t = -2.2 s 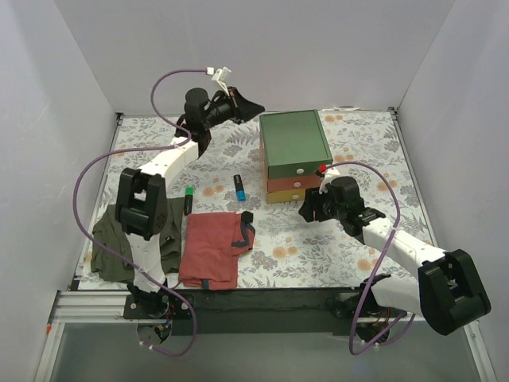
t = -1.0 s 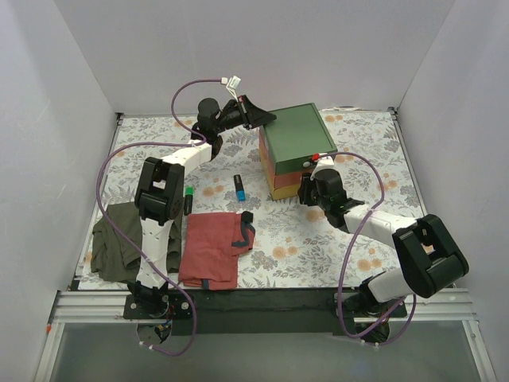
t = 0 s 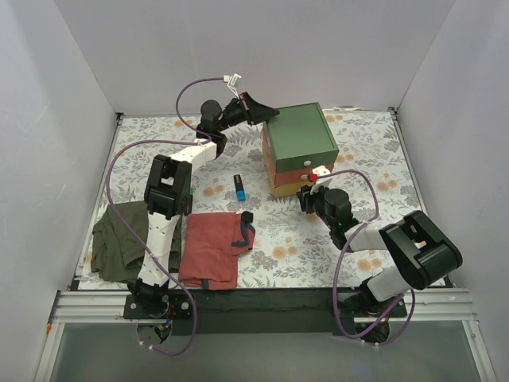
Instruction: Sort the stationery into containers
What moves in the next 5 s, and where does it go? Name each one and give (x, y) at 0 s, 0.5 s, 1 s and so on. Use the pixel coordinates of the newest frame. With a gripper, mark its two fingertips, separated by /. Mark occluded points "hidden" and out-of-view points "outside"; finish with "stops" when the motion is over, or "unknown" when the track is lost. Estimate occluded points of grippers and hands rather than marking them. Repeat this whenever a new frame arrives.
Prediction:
green, red and yellow drawer unit: (299, 150) (300, 148) (303, 146) (303, 146) (303, 146) (304, 143) (305, 141) (305, 140) (305, 140) (305, 139) (304, 136)
yellow drawer: (296, 169) (297, 167) (299, 165) (299, 165) (299, 165) (300, 162) (301, 160) (301, 159) (301, 159) (301, 158) (300, 155)
robot's left gripper: (279, 112)/(279, 112) (279, 113)/(279, 113) (278, 117)/(279, 117) (279, 117)/(279, 117) (276, 122)/(276, 122) (274, 127)/(275, 127) (275, 128)/(275, 128) (275, 128)/(275, 128) (273, 134)/(273, 134) (269, 136)/(269, 135) (268, 137)/(268, 137)
robot's right gripper: (298, 191)/(306, 188) (299, 189)/(305, 187) (303, 184)/(304, 184) (301, 187)/(304, 186) (297, 189)/(300, 188) (297, 179)/(299, 179) (300, 178)/(300, 178) (301, 179)/(301, 179) (299, 186)/(309, 185) (300, 182)/(307, 181) (302, 178)/(305, 178)

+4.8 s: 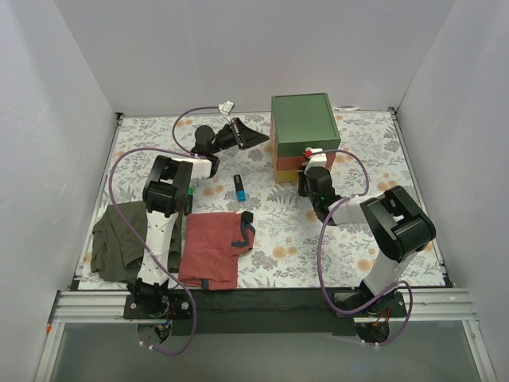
green, red and yellow drawer unit: (305, 138) (304, 132) (303, 127) (302, 124) (301, 121) stops
yellow drawer: (301, 157) (300, 152) (299, 147) (298, 144) (298, 141) stops
robot's left gripper: (268, 137)/(268, 137) (267, 141)/(267, 140) (258, 127)/(261, 123) (252, 126)/(258, 120) (258, 125)/(263, 120) stops
robot's right gripper: (301, 179)/(306, 178) (318, 171)/(323, 171) (327, 151)/(332, 152) (316, 151)/(325, 148) (311, 153)/(319, 148) (311, 154)/(319, 149) (314, 168)/(323, 162) (322, 155)/(331, 151) (317, 156)/(324, 151) (315, 149)/(322, 144) (314, 149)/(320, 144)

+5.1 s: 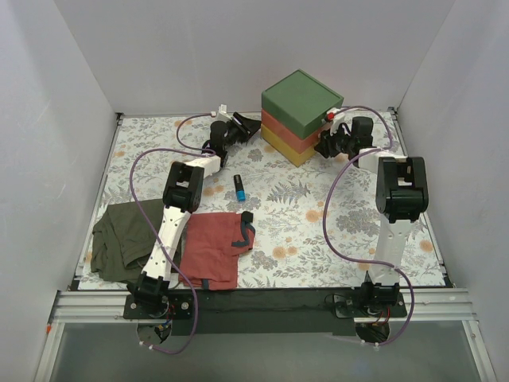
robot's right gripper: (314, 148)/(320, 144) (316, 149)/(319, 146) (319, 162)/(321, 161) (317, 167)/(327, 159) (316, 155)/(324, 149) (316, 151)/(321, 147) (317, 151)/(321, 148) (320, 157)/(324, 153) (318, 154)/(324, 149) (316, 150)/(320, 146) (318, 150)/(318, 150)

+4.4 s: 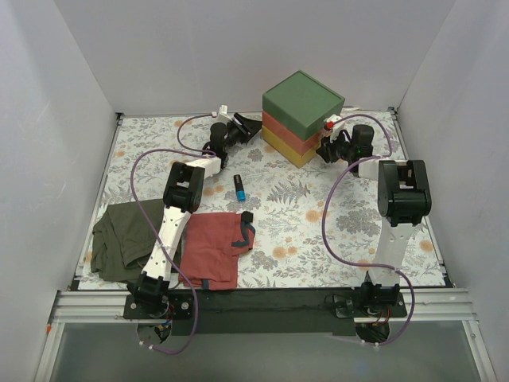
robot's right gripper: (316, 150)/(321, 146) (318, 149)/(318, 149) (313, 153)/(316, 150) (316, 148)/(317, 148) (319, 152)/(319, 152) (318, 152)/(326, 145) (318, 146)/(323, 141) (320, 146)/(320, 146) (320, 144)/(325, 140) (319, 140)/(322, 138) (321, 139)/(322, 137)

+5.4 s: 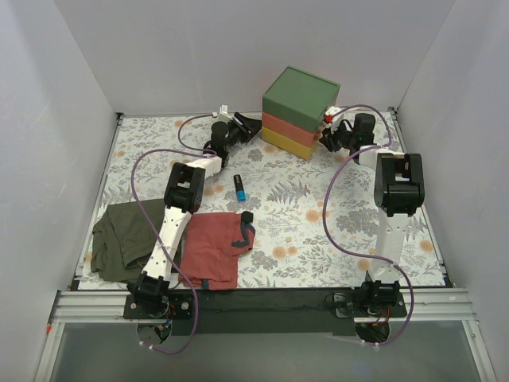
robot's right gripper: (320, 140)/(324, 135) (324, 138)/(328, 133) (320, 138)/(324, 131) (321, 132)/(327, 125) (321, 136)/(325, 128) stops

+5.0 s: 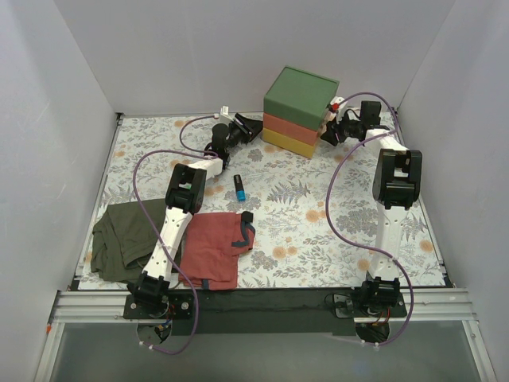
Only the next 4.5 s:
yellow drawer: (297, 132) (296, 130) (296, 130) (296, 130) (297, 130) (299, 131) (299, 131) (300, 132) (315, 136) (324, 140)
robot's right gripper: (320, 138)/(326, 130) (323, 132)/(325, 130) (335, 127)/(340, 127) (325, 140)/(328, 146) (327, 132)/(329, 141) (326, 128)/(326, 136) (326, 128)/(326, 133) (326, 129)/(326, 132) (343, 137)/(343, 140) (351, 145)/(351, 148)

